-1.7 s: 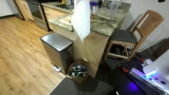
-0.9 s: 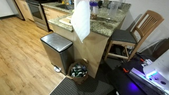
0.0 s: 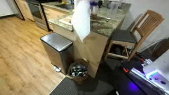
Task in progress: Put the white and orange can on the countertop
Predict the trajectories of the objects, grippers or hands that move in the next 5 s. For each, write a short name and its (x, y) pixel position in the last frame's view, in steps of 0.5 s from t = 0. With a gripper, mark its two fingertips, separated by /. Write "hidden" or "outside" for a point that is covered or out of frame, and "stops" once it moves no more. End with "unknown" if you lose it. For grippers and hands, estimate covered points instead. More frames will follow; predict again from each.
white and orange can: hidden hidden hidden hidden hidden hidden hidden hidden hidden (109, 1) (107, 7)
gripper: outside outside outside outside outside outside outside outside outside outside (105, 10)/(103, 10)

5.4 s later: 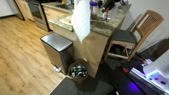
white and orange can: (106, 14) (101, 14) (100, 15) (100, 16) (100, 17) (100, 16) (100, 16) (99, 13) (99, 13) (99, 15) (100, 13)
gripper: (104, 13)/(102, 12) (100, 13)/(98, 13) (99, 16)/(97, 17) (99, 15)/(97, 15) (99, 14)/(97, 15) (99, 14)/(97, 15) (99, 14)/(96, 14) (99, 10)/(96, 10) (99, 10)/(96, 11) (99, 14)/(96, 15) (100, 10)/(97, 11)

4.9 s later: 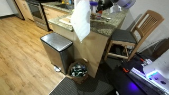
white and orange can: (100, 14) (100, 12) (100, 12) (99, 13) (98, 14) (99, 10) (98, 6) (98, 17) (96, 17) (95, 17) (97, 17)
gripper: (100, 11)/(97, 12) (100, 9)/(97, 10) (98, 12)/(95, 13) (99, 15)/(96, 15) (98, 11)/(95, 12) (99, 7)/(96, 8) (99, 3)/(95, 4) (99, 15)/(96, 16) (96, 15)/(93, 15) (96, 16)/(93, 16) (96, 17)/(93, 18)

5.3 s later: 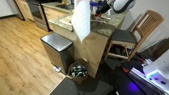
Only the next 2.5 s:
white and orange can: (98, 17) (102, 13) (92, 21) (94, 20) (97, 19) (99, 18)
gripper: (99, 15)/(96, 15) (102, 10)/(99, 11) (91, 18)/(88, 19) (96, 17)/(92, 18) (98, 17)/(95, 18) (100, 16)/(95, 17)

